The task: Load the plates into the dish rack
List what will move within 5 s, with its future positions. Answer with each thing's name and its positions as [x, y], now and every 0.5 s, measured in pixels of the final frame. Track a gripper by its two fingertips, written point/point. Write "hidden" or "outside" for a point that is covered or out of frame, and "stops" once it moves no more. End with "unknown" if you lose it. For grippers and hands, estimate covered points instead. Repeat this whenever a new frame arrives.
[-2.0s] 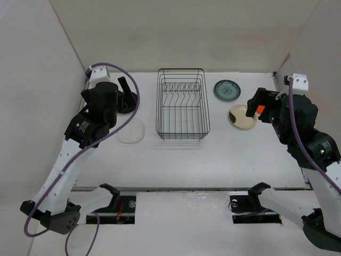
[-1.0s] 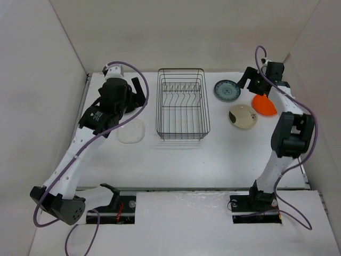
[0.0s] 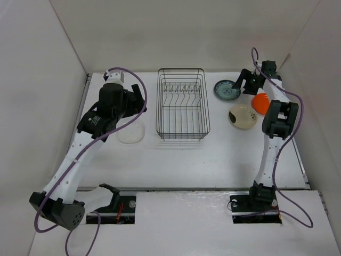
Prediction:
blue patterned plate: [227, 90] [227, 90] [226, 90] [227, 82] [219, 59] [205, 85] [202, 88] [199, 89] [197, 92] stops
robot's left gripper: [125, 107]/[145, 102] [126, 107]/[147, 103] [127, 107]/[147, 104] [124, 107]/[145, 103] [122, 109]/[142, 102] [118, 112]/[138, 105] [117, 114]/[136, 107] [117, 115]/[137, 108] [121, 114]/[140, 107] [129, 115]/[148, 109] [125, 112]/[144, 105]
robot's right gripper: [233, 88]/[243, 93] [234, 90]/[241, 94] [236, 94]/[236, 94] [242, 85]/[242, 85] [233, 60]/[233, 60] [217, 80]/[217, 80] [214, 82]/[214, 82] [207, 80]/[210, 80] [216, 94]/[233, 97] [247, 121]/[256, 133] [247, 119]/[252, 126]

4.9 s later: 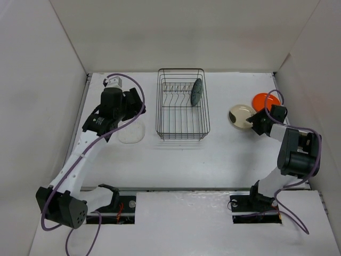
cream plate with dark patch: [243, 116] [238, 113] [231, 90] hidden hidden hidden hidden [191, 93] stops
robot's left gripper: [126, 112]/[144, 105] [119, 111]/[138, 104] [119, 111]/[137, 103] [117, 112]/[135, 104] [114, 114]/[132, 106] [114, 114]/[132, 105] [115, 113]/[133, 105] [115, 115]/[133, 107] [117, 115]/[135, 106] [112, 113]/[130, 104] [111, 113]/[129, 104]
robot's right gripper: [247, 120]/[252, 127] [250, 121]/[250, 121] [247, 82]/[247, 82] [221, 70]/[221, 70] [207, 73]/[207, 73] [206, 76]/[206, 76] [203, 79]/[203, 79] [196, 80]/[208, 79] [267, 105]/[275, 117] [269, 108]/[274, 119] [269, 109]/[274, 119]

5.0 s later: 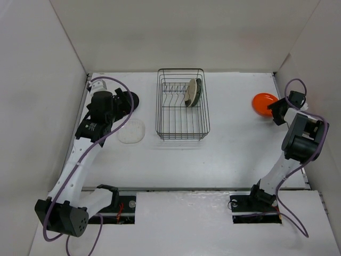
orange plate: [266, 104] [265, 103] [263, 101] [258, 100] [232, 65] hidden [196, 77] [190, 79] [188, 80] [187, 90] [186, 93]
robot's left gripper: [111, 113]/[129, 104] [111, 113]/[129, 104] [111, 114]/[129, 105] [110, 114]/[128, 105] [111, 115]/[129, 105] [107, 115]/[125, 105] [108, 115]/[125, 105] [108, 115]/[126, 105] [109, 115]/[127, 105] [110, 114]/[127, 105] [103, 114]/[118, 102]
robot's right gripper: [269, 109]/[274, 119] [266, 108]/[271, 116] [268, 111]/[270, 113] [269, 108]/[269, 108] [249, 68]/[249, 68] [217, 63]/[217, 63] [203, 75]/[203, 75] [198, 77]/[198, 77] [195, 78]/[195, 78] [190, 81]/[193, 81] [176, 84]/[192, 80]

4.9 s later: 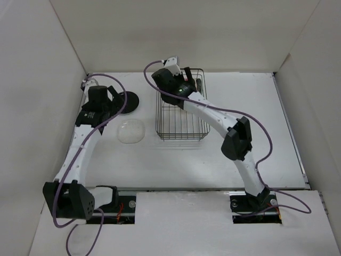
black plate: [126, 102] [126, 102] [126, 102] [126, 99] [121, 80] [131, 72] [149, 77] [169, 67] [183, 81] [178, 86] [175, 91]
robot's left gripper: [105, 115]/[122, 103] [104, 116]/[115, 103] [114, 108]/[119, 100] [116, 104]/[116, 104] [109, 95]/[109, 95] [119, 76]/[120, 75] [132, 80]/[134, 79] [103, 92]/[115, 79] [99, 108]/[111, 95] [102, 111]/[114, 98] [107, 116]/[118, 105]
robot's right gripper: [179, 84]/[194, 81] [171, 87]/[187, 77] [178, 103]/[192, 92] [179, 99]/[194, 89] [172, 97]/[185, 91] [157, 74]/[167, 67] [155, 73]/[155, 73] [177, 64]/[178, 65] [190, 78]/[191, 78] [184, 83]/[185, 83] [173, 83]/[189, 84]

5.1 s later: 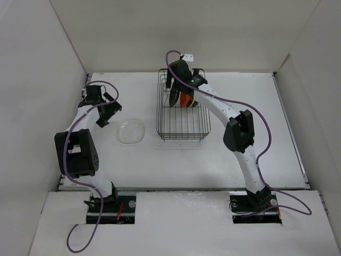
clear glass plate: [131, 131] [131, 131] [130, 132] [126, 133] [126, 133] [127, 132] [128, 129] [127, 109] [136, 93] [146, 82] hidden
robot's left gripper: [109, 122]/[120, 110] [115, 130]/[121, 124] [118, 136]/[124, 130] [116, 132]/[124, 122] [108, 135]/[119, 123] [113, 145]/[120, 136] [117, 139]/[118, 138] [115, 117]/[115, 117] [121, 99]/[121, 99] [118, 111]/[129, 101] [110, 121]/[123, 109]
robot's right gripper: [172, 83]/[188, 84] [162, 72]/[179, 71] [159, 83]/[175, 78] [160, 83]/[175, 78] [160, 84]/[174, 78] [160, 86]/[174, 80] [161, 84]/[176, 79] [161, 92]/[173, 85] [147, 95]/[155, 88] [150, 87]/[151, 87] [175, 76]/[177, 76]

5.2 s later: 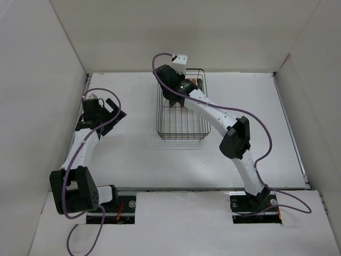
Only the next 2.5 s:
robot's left gripper: [112, 126]/[125, 114] [114, 126]/[126, 114] [114, 126]/[127, 114] [115, 126]/[127, 114] [112, 124]/[125, 112] [99, 101]/[114, 88]
robot's right gripper: [178, 81]/[180, 82] [181, 76]/[182, 76] [178, 81]/[179, 82] [172, 85]/[178, 86] [167, 74]/[186, 74] [239, 86]/[263, 90]

